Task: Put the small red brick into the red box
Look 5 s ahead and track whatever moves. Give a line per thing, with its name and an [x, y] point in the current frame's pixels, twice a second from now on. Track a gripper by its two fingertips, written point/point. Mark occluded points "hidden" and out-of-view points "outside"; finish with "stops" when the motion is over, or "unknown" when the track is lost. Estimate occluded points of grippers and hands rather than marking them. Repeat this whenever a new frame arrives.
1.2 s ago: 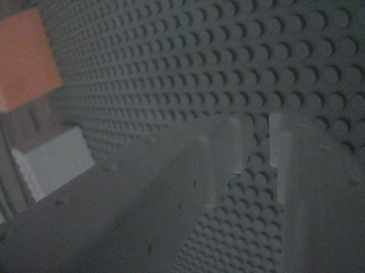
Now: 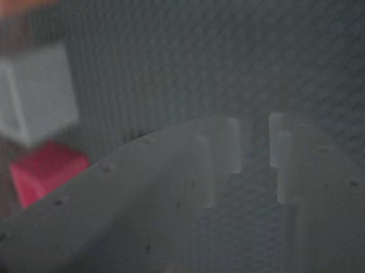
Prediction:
small red brick: hidden [164, 73] [172, 84] [182, 98] [192, 113] [216, 123] [230, 130] [229, 130] [229, 132] [228, 134] [228, 135]
white robot gripper: [246, 142]/[271, 140] [137, 137]/[271, 140] [118, 136]/[271, 140] [121, 136]/[271, 140] [124, 136]/[271, 140] [164, 138]/[272, 140] [187, 138]/[272, 139] [187, 139]/[272, 140] [186, 139]/[271, 140] [186, 138]/[271, 139] [190, 138]/[271, 139]

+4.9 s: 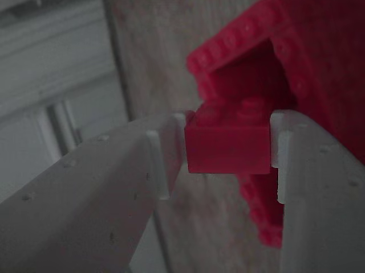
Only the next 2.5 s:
white robot gripper: [185, 138]/[271, 139] [209, 140]/[271, 139] [232, 141]/[270, 139] [246, 142]/[270, 139] stops

